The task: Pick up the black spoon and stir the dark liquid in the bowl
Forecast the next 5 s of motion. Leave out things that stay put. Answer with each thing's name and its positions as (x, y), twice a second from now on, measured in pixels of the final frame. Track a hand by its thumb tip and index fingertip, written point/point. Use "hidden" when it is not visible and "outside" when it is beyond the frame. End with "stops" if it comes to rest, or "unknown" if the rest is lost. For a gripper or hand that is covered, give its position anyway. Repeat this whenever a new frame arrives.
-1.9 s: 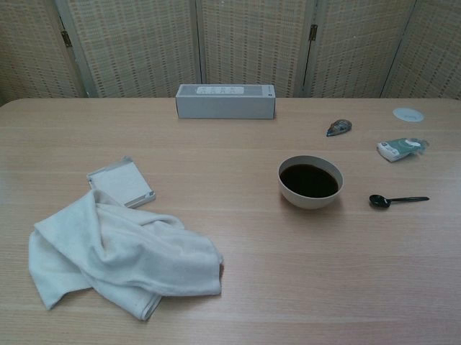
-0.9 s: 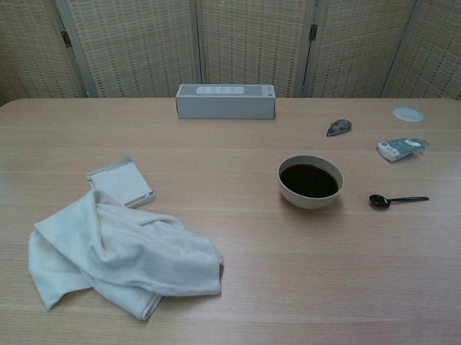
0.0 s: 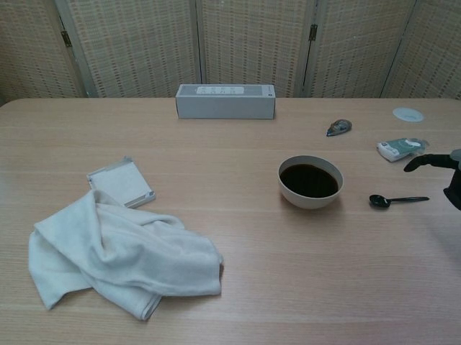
black plastic spoon: (394, 201) (394, 201) (393, 201) (389, 204) (391, 219) (403, 226) (403, 226) (403, 227) (398, 227) stops
five-fingered robot hand: (445, 190)/(406, 170) (418, 208)/(383, 193) (408, 213)/(375, 201) (414, 222)/(381, 209) (442, 222)/(405, 210) (437, 216)/(400, 193) (434, 246)/(398, 198) (410, 248)/(382, 209) (395, 243)/(370, 206) (390, 239)/(368, 212) (394, 240)/(380, 225)

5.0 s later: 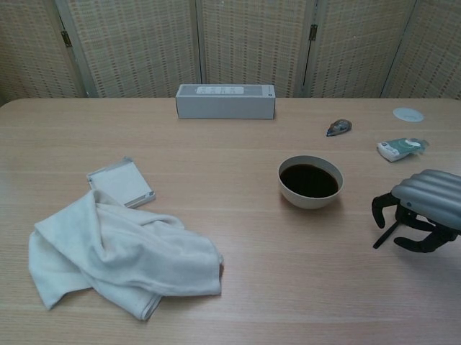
black plastic spoon: (395, 226) (395, 226) (395, 226) (394, 224) (396, 224) (399, 206) (373, 167) (321, 156) (303, 162) (309, 170) (304, 167)
five-fingered robot hand: (395, 240)/(382, 226) (388, 239)/(378, 230) (384, 238)/(376, 231) (382, 237)/(377, 234) (383, 237)/(380, 233) (383, 216)/(380, 212) (357, 167)/(352, 162) (312, 145)/(309, 140) (291, 152)/(289, 147) (297, 160)/(295, 155) (292, 156)/(290, 152)

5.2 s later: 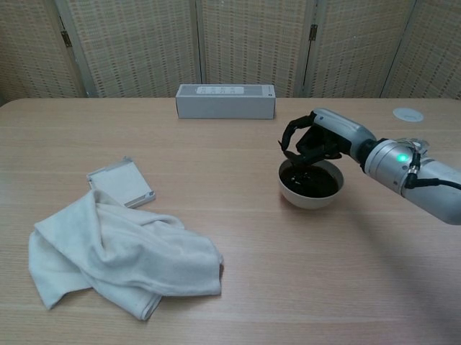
black plastic spoon: (297, 165) (300, 176) (304, 171) (301, 174) (300, 176) (296, 172) (310, 180) (309, 169) (301, 177) (321, 175) (311, 175)
five-fingered robot hand: (286, 153)/(284, 149) (287, 167)/(284, 162) (293, 160)/(291, 156) (289, 164)/(286, 160) (286, 167)/(284, 163) (282, 163)/(279, 158) (296, 171)/(294, 166) (298, 157)/(295, 153) (286, 171)/(283, 166) (309, 165)/(306, 161) (299, 164)/(296, 160)

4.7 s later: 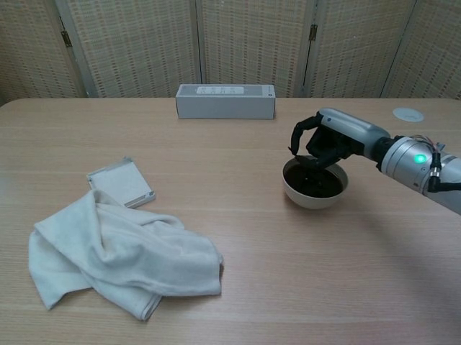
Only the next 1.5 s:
black plastic spoon: (308, 169) (313, 179) (314, 183) (311, 184)
five-fingered robot hand: (297, 157)/(294, 153) (300, 168)/(298, 164) (315, 178)/(302, 142) (366, 155)/(346, 123)

